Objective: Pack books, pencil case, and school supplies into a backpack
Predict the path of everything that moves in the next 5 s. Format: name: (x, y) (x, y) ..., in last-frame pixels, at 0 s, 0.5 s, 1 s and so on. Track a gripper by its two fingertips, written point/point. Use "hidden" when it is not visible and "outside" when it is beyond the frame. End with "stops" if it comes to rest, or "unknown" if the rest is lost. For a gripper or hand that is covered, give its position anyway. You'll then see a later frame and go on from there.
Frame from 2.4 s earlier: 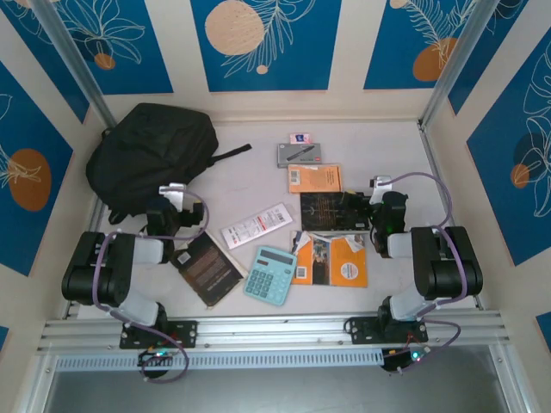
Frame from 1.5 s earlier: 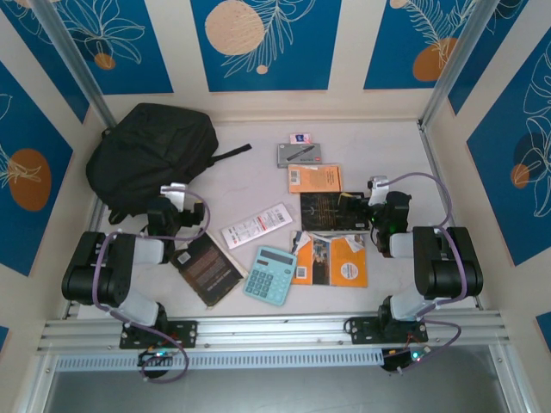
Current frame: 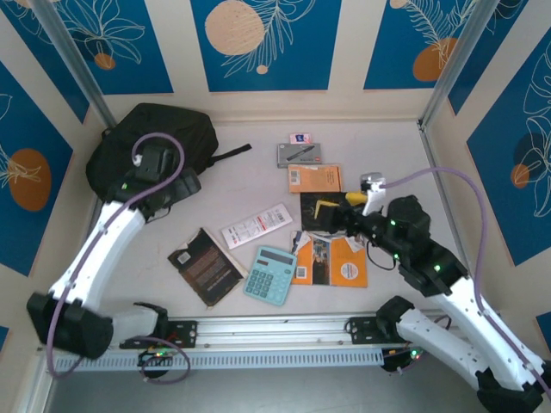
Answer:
black backpack: (152, 159) (154, 159) (155, 159) (160, 156) (180, 147) (200, 138) (236, 140) (268, 165) (290, 185) (278, 192) (275, 196)
small pink eraser pack: (300, 139) (300, 139) (300, 139) (300, 139) (300, 139) (300, 139) (308, 138) (329, 138) (345, 138) stops
left gripper: (191, 179)/(176, 194) (176, 184)/(163, 198) (160, 189)/(150, 202) (151, 188)/(143, 200) (169, 166)/(163, 177) (186, 143)/(182, 153) (227, 139)/(224, 147) (255, 181)/(252, 186) (270, 214)/(267, 219) (236, 214)/(232, 227) (214, 216)/(211, 235)
right gripper: (315, 218)/(318, 229) (313, 223)/(315, 233) (311, 228)/(313, 236) (309, 232)/(310, 239) (307, 232)/(308, 239) (304, 231)/(306, 239) (308, 231)/(311, 238) (307, 223)/(312, 232) (307, 216)/(313, 226) (310, 219)/(314, 225) (313, 215)/(318, 221)

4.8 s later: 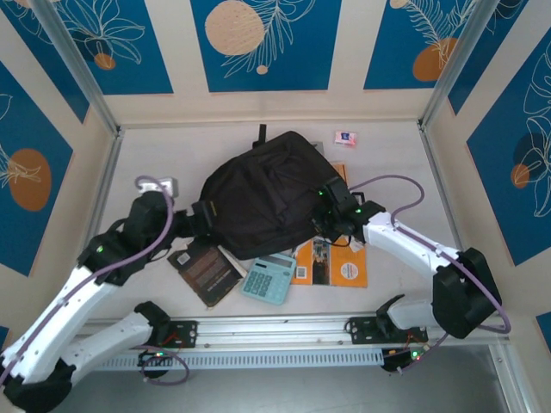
black backpack: (271, 195) (275, 196) (274, 197) (271, 195) (269, 193) (266, 194) (264, 193) (261, 189) (259, 186) (255, 190) (251, 193)
left gripper: (215, 214)/(211, 232) (228, 222)/(220, 240) (242, 229)/(229, 244) (249, 233)/(233, 245) (254, 236)/(240, 243) (255, 238)/(248, 242) (254, 238)/(248, 242) (250, 237)/(245, 241) (244, 229)/(239, 236) (239, 217)/(233, 228) (235, 204)/(228, 220)
right gripper: (312, 220)/(314, 224) (305, 218)/(316, 230) (303, 222)/(314, 235) (305, 217)/(311, 225) (301, 206)/(308, 215) (292, 213)/(304, 229) (284, 221)/(294, 234) (283, 211)/(287, 218) (276, 207)/(278, 211) (268, 209)/(270, 215) (260, 212)/(262, 219)

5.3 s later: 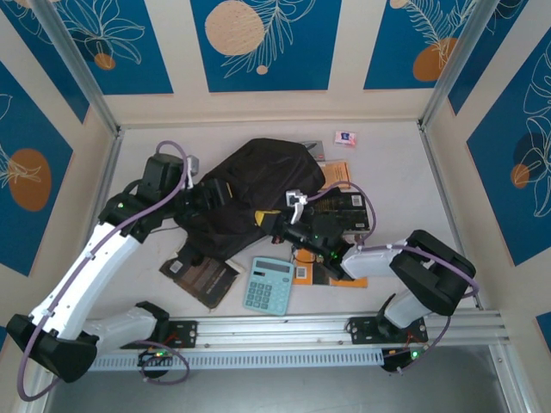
black backpack: (249, 195) (248, 196) (247, 196) (245, 196) (243, 195) (242, 194) (235, 194) (230, 194) (228, 193) (229, 192) (235, 188)
left gripper: (232, 197)/(225, 215) (240, 204)/(229, 220) (246, 210)/(233, 224) (248, 212)/(238, 224) (250, 214)/(243, 222) (250, 214)/(246, 218) (245, 214)/(243, 218) (243, 219)/(239, 222) (227, 229)/(224, 233) (210, 239)/(207, 241) (210, 233)/(206, 237)
right gripper: (256, 213)/(257, 221) (255, 215)/(256, 223) (255, 216)/(256, 224) (254, 215)/(255, 223) (253, 215)/(254, 223) (254, 216)/(254, 224) (258, 214)/(260, 219) (257, 211)/(261, 216) (257, 211)/(260, 215) (263, 210)/(266, 213) (273, 201)/(279, 206)

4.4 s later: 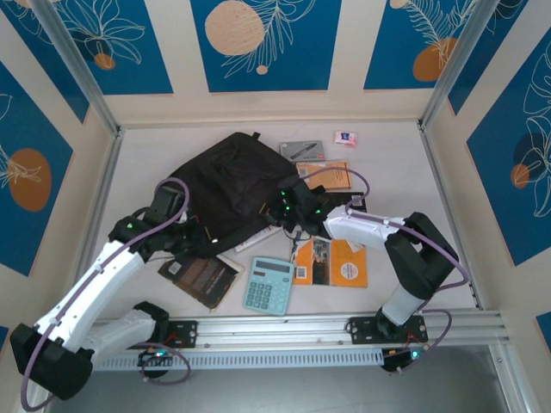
black backpack: (227, 193) (234, 188) (239, 188) (251, 187) (252, 187) (255, 187) (256, 184) (249, 182) (240, 180) stops
gray pen box: (301, 152) (301, 152) (302, 151) (304, 150) (305, 149) (306, 147) (310, 143) (313, 136) (313, 132) stops
small orange notebook: (324, 175) (324, 175) (324, 175) (324, 175) (324, 175) (324, 173) (326, 170) (327, 164) (326, 160) stops
flat white stationery packet: (261, 228) (261, 228) (261, 228) hidden hidden (229, 240) hidden hidden (224, 230) (224, 222) hidden
left gripper: (211, 239)/(208, 242) (206, 236)/(202, 238) (226, 222)/(221, 232) (245, 222)/(239, 231) (238, 225)/(235, 229) (222, 225)/(219, 228) (214, 223)/(211, 226) (222, 223)/(219, 228) (239, 219)/(236, 227) (247, 212)/(243, 220) (246, 216)/(243, 222)
right gripper: (260, 212)/(263, 215) (275, 201)/(277, 204) (269, 199)/(288, 213) (255, 211)/(272, 225) (264, 218)/(268, 222) (275, 216)/(278, 219) (283, 208)/(286, 210) (286, 188)/(289, 191) (284, 179)/(292, 185) (278, 197)/(292, 206) (270, 209)/(276, 215)

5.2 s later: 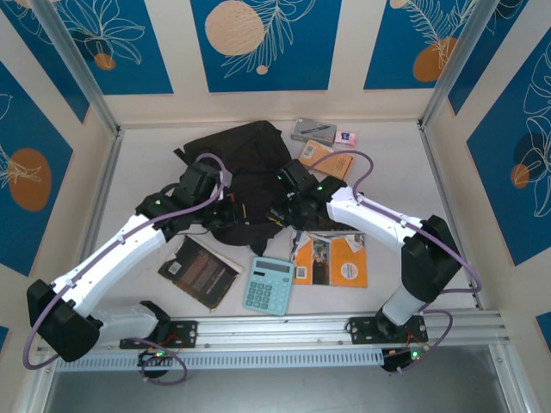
black backpack: (241, 179) (244, 179) (246, 179) (255, 176) (251, 169) (252, 172) (253, 175) (250, 178) (249, 180) (247, 183) (246, 186)
flat white stationery packet: hidden hidden (240, 223) (248, 219) (256, 212) hidden hidden hidden hidden hidden hidden
left gripper: (245, 218)/(244, 223) (237, 218)/(235, 222) (229, 219)/(227, 222) (221, 210)/(220, 213) (242, 206)/(239, 210) (253, 203)/(250, 209) (263, 201)/(261, 208) (254, 208)/(252, 213) (240, 208)/(237, 213) (225, 206)/(222, 212) (210, 205)/(207, 211)
right gripper: (267, 214)/(270, 219) (275, 212)/(278, 216) (283, 210)/(286, 213) (290, 203)/(293, 206) (288, 176)/(295, 182) (283, 185)/(295, 196) (278, 194)/(295, 210) (279, 206)/(285, 211) (280, 211)/(284, 214) (281, 213)/(285, 217) (282, 216)/(286, 220)

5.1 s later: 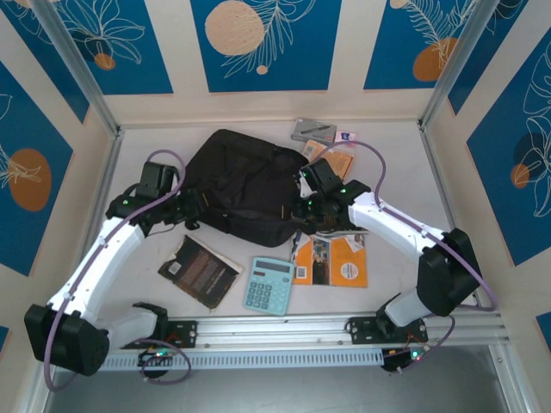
black backpack: (245, 187) (246, 189) (246, 190) (244, 190) (241, 189) (231, 187) (227, 188) stops
left gripper: (208, 205)/(204, 211) (232, 196)/(224, 204) (246, 190)/(237, 197) (245, 186)/(238, 192) (243, 183)/(238, 186) (228, 167)/(222, 173) (225, 158)/(216, 169) (243, 171)/(233, 180) (251, 185)/(241, 189) (244, 187)/(237, 189) (239, 187)/(235, 188)
right gripper: (282, 217)/(287, 220) (288, 206)/(294, 213) (293, 200)/(300, 209) (298, 200)/(304, 209) (303, 200)/(308, 210) (298, 193)/(306, 203) (283, 175)/(297, 186) (273, 169)/(289, 177) (278, 175)/(294, 182) stops

